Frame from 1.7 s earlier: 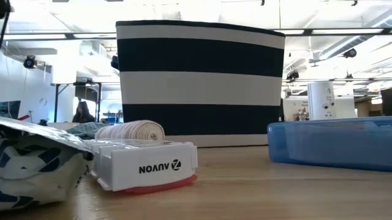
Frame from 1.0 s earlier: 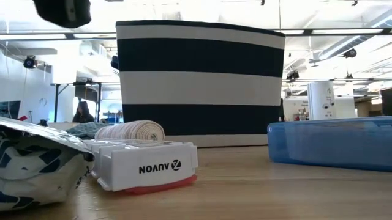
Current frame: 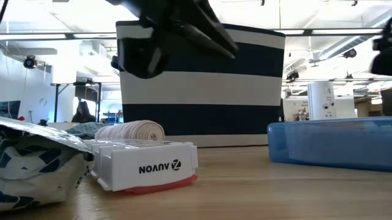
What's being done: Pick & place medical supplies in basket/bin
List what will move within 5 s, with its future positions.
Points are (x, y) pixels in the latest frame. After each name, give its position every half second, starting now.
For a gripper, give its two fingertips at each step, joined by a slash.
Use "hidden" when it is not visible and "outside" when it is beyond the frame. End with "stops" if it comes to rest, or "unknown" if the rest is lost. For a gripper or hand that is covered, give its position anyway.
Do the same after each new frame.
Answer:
translucent blue first aid box: (343, 144) (321, 145) (299, 146) (277, 147) (280, 139) (285, 129) (305, 105) (313, 98) (302, 112) (292, 144) (292, 144)
white AUVON pill organizer: (138, 164) (138, 164) (138, 164) (138, 164) (142, 163) (145, 163) (145, 163) (145, 163) (145, 163) (145, 163) (129, 165)
left gripper: (235, 58)/(238, 50) (221, 86)/(226, 78) (208, 114)/(215, 106) (195, 142)/(203, 134) (196, 135)/(202, 126) (203, 123)/(208, 114) (226, 83)/(232, 69) (235, 68)/(242, 52) (220, 97)/(226, 85) (173, 147)/(180, 139) (178, 123)/(186, 112)
right gripper: outside outside outside (364, 131)/(374, 133) (360, 144)/(369, 146) (358, 156)/(365, 158) (358, 159)/(365, 161) (360, 160)/(368, 162) (361, 158)/(369, 160) (358, 149)/(366, 150) (298, 54)/(303, 56)

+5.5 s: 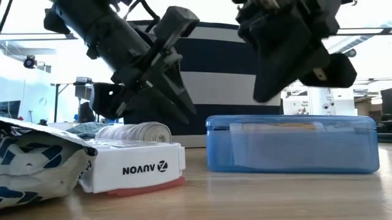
translucent blue first aid box: (292, 144) (295, 145) (305, 146) (321, 147) (328, 147) (336, 147) (340, 148) (340, 148) (340, 148) (340, 149) (346, 150)
white AUVON pill organizer: (129, 165) (129, 165) (130, 160) (136, 152) (137, 161) stops
beige rolled elastic bandage: (134, 137) (134, 137) (139, 138) (145, 138) stops
left gripper: (188, 123)/(195, 113) (196, 130)/(205, 119) (199, 146)/(209, 135) (212, 148)/(220, 140) (231, 145)/(238, 137) (238, 149)/(246, 141) (230, 131)/(242, 124) (235, 136)/(246, 130) (251, 154)/(258, 147) (251, 149)/(257, 143) (261, 131)/(268, 125)
right gripper: (256, 100)/(263, 101) (263, 124)/(270, 125) (271, 123)/(280, 124) (290, 119)/(300, 120) (298, 113)/(309, 114) (301, 103)/(313, 103) (309, 81)/(319, 82) (351, 110)/(361, 111) (341, 117)/(354, 117) (339, 118)/(352, 119) (350, 117)/(363, 117)

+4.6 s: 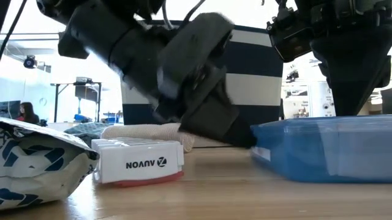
translucent blue first aid box: (340, 149) (346, 150) (347, 150) (351, 150) (356, 150) (351, 149) (339, 147) (334, 146) (334, 146) (311, 149) (297, 149)
left gripper: (250, 147)/(257, 141) (260, 133)/(268, 127) (257, 144)/(264, 136) (265, 152)/(272, 145) (272, 160)/(279, 153) (270, 135)/(276, 128) (259, 89)/(266, 80) (258, 76)/(264, 67) (262, 84)/(266, 76) (249, 119)/(256, 108) (234, 120)/(240, 110)
right gripper: (339, 118)/(352, 119) (350, 117)/(363, 117) (350, 117)/(363, 117) (355, 117)/(367, 117) (359, 117)/(372, 117) (358, 99)/(371, 102) (352, 68)/(365, 77) (343, 78)/(354, 85) (333, 114)/(339, 116) (301, 118)/(308, 119) (295, 118)/(301, 119)

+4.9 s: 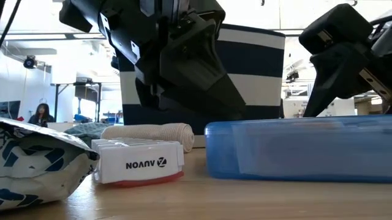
translucent blue first aid box: (304, 149) (268, 151) (244, 151) (223, 152) (212, 152) (216, 154) (203, 154) (206, 146) (209, 142) (214, 147) (219, 152)
white AUVON pill organizer: (137, 161) (124, 162) (99, 165) (71, 167) (49, 169) (28, 170) (16, 170) (16, 170) stops
white pouch with blue print: (39, 163) (39, 163) (29, 161) (15, 157) (6, 155) (2, 153) hidden hidden hidden hidden hidden
left gripper: (238, 120)/(245, 110) (215, 121)/(221, 109) (175, 122)/(180, 112) (131, 124)/(136, 117) (104, 142)/(111, 138) (113, 170)/(121, 166) (98, 177)/(106, 173) (102, 176)/(110, 173) (107, 176)/(115, 173) (113, 175)/(122, 171) (119, 174)/(128, 170)
right gripper: (303, 117)/(310, 119) (260, 119)/(268, 120) (239, 119)/(263, 125) (223, 120)/(267, 131) (214, 120)/(270, 134) (214, 118)/(268, 135) (204, 116)/(257, 133) (206, 108)/(254, 120) (209, 104)/(253, 111) (214, 111)/(258, 122) (219, 118)/(262, 132)

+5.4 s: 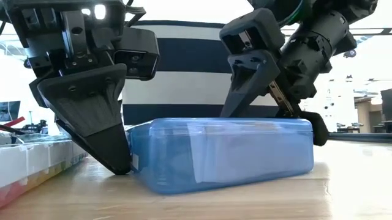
translucent blue first aid box: (220, 153) (200, 155) (194, 151) (203, 143) (207, 128) (203, 110) (199, 91) (198, 87) (198, 87) (218, 88) (241, 56)
white AUVON pill organizer: (20, 169) (12, 169) (14, 169) (15, 169) (18, 169) (24, 169) (29, 169) (31, 169) (31, 169) (31, 169) (27, 170)
left gripper: (121, 174)/(129, 169) (99, 178)/(108, 174) (108, 177)/(117, 174) (113, 177)/(122, 173) (123, 175)/(132, 170) (139, 172)/(148, 166) (154, 169)/(163, 161) (157, 169)/(167, 160) (158, 169)/(167, 160) (160, 168)/(169, 160) (157, 167)/(165, 159)
right gripper: (222, 119)/(263, 137) (202, 119)/(242, 133) (198, 120)/(229, 129) (214, 107)/(239, 116) (215, 86)/(239, 98) (199, 64)/(225, 77) (183, 42)/(210, 56) (184, 33)/(210, 44) (179, 47)/(214, 58) (182, 78)/(228, 87) (203, 62)/(251, 68)

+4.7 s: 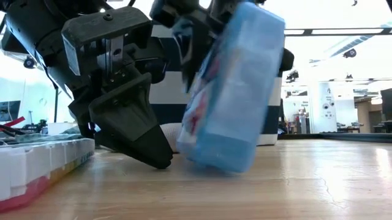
translucent blue first aid box: (232, 89) (248, 34) (230, 1) hidden hidden hidden hidden hidden hidden hidden hidden
left gripper: (162, 168)/(170, 160) (153, 166)/(161, 158) (172, 129)/(180, 117) (177, 126)/(185, 115) (181, 123)/(189, 112) (158, 119)/(166, 111) (116, 116)/(123, 110) (74, 112)/(81, 109) (44, 119)/(68, 113) (20, 134)/(74, 122) (11, 135)/(72, 125)
right gripper: (187, 92)/(236, 98) (214, 43)/(260, 49) outside outside (199, 61)/(224, 67) (211, 54)/(236, 63) (231, 42)/(258, 55) (252, 30)/(279, 47) (251, 17)/(281, 40) (236, 4)/(269, 34) (230, 1)/(266, 33)

